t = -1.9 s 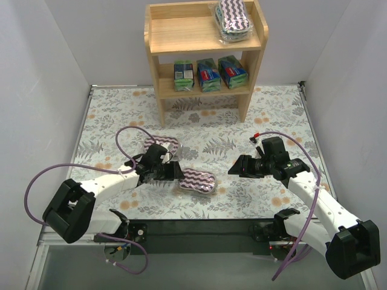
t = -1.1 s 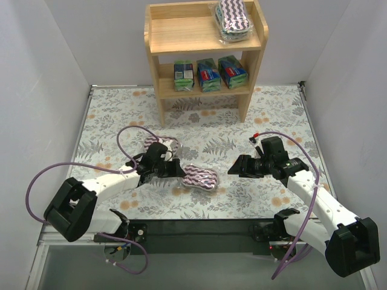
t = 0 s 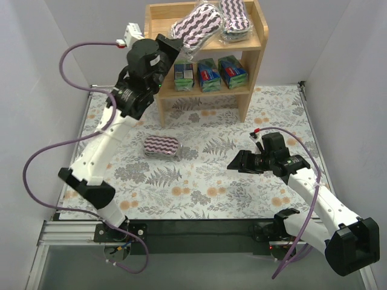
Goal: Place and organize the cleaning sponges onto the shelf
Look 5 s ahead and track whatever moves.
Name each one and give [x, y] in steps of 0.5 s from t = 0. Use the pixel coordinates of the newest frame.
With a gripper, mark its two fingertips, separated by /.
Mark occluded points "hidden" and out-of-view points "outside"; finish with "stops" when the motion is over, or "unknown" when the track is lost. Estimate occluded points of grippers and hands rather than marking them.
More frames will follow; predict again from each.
purple zigzag sponge pack: [196, 28] [190, 12] [198, 17] [200, 21] [201, 25] stops
purple zigzag sponge pack: [161, 147] [161, 147] [161, 147] [161, 147] [161, 147] [161, 147] [161, 147] [161, 147] [162, 147] [163, 147] [180, 146]
robot's left gripper: [184, 39]/[184, 39] [185, 22]/[185, 22] [194, 29]/[194, 29] [210, 28]/[210, 25] [217, 25]/[220, 17] [157, 87]/[167, 80] [137, 144]/[152, 136] [135, 147]/[147, 141] [141, 144]/[150, 141] [150, 149]/[150, 149] [160, 143]/[160, 143]

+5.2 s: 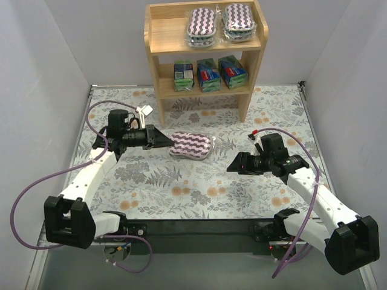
purple zigzag sponge pack: [190, 146] [176, 43] [176, 10] [167, 8] [171, 16] [170, 25] [169, 31] [169, 35] stops
robot's left gripper: [174, 145]/[174, 145] [158, 55]/[158, 55] [171, 15]/[171, 15] [169, 18]/[169, 18] [174, 27]/[174, 27] [174, 31]/[175, 25] [182, 32]/[185, 18] [154, 36]/[164, 15] [163, 62]/[167, 60] [174, 61]/[174, 61] [175, 50]/[175, 50]
robot's right gripper: [226, 174]/[236, 176] [225, 173]/[235, 175] [225, 171]/[235, 173] [225, 171]/[235, 172] [224, 171]/[234, 173] [224, 172]/[234, 173] [224, 172]/[234, 173] [222, 169]/[236, 170] [221, 162]/[236, 163] [223, 160]/[236, 161] [224, 160]/[238, 162]

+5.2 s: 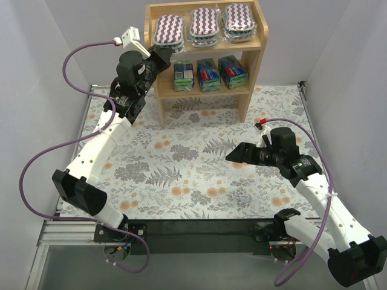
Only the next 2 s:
robot's left gripper: [174, 49]/[174, 49] [174, 43]/[174, 43] [163, 62]/[177, 54] [164, 114]/[180, 107] [162, 120]/[179, 114]
robot's right gripper: [224, 162]/[238, 163] [225, 162]/[239, 163] [225, 162]/[239, 164] [227, 148]/[241, 148] [231, 134]/[246, 132]

